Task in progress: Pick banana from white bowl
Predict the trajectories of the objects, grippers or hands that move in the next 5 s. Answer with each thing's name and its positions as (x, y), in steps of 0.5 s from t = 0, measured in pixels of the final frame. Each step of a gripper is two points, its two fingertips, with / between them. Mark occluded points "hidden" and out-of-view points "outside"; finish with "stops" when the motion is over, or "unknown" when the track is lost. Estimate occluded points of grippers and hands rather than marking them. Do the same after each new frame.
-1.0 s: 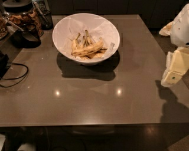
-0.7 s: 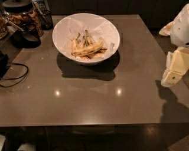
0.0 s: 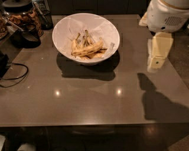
robot gripper with cream fingers: (151, 71)/(140, 24) (142, 66)/(129, 21) (138, 61)/(126, 17) (130, 52)/(118, 10) (120, 44)/(109, 3) (113, 45)/(102, 8) (108, 46)/(96, 12) (103, 45)/(94, 18) (100, 46)/(93, 24) (98, 49)/(92, 28) (97, 53)/(90, 33)

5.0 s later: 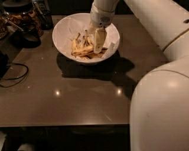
spotted yellow banana: (88, 49) (88, 49) (88, 49) (88, 49) (88, 49) (89, 49) (89, 49) (92, 43) (94, 40) (94, 41) (94, 46)
robot gripper with cream fingers: (97, 53)/(90, 33) (95, 56)/(88, 37) (94, 58)/(87, 40) (94, 59)/(86, 43) (92, 58)/(87, 45) (91, 55)/(88, 47) (91, 55)/(89, 47) (92, 52)/(90, 43) (94, 50)/(92, 41) (94, 52)/(92, 42) (95, 56)/(93, 46)

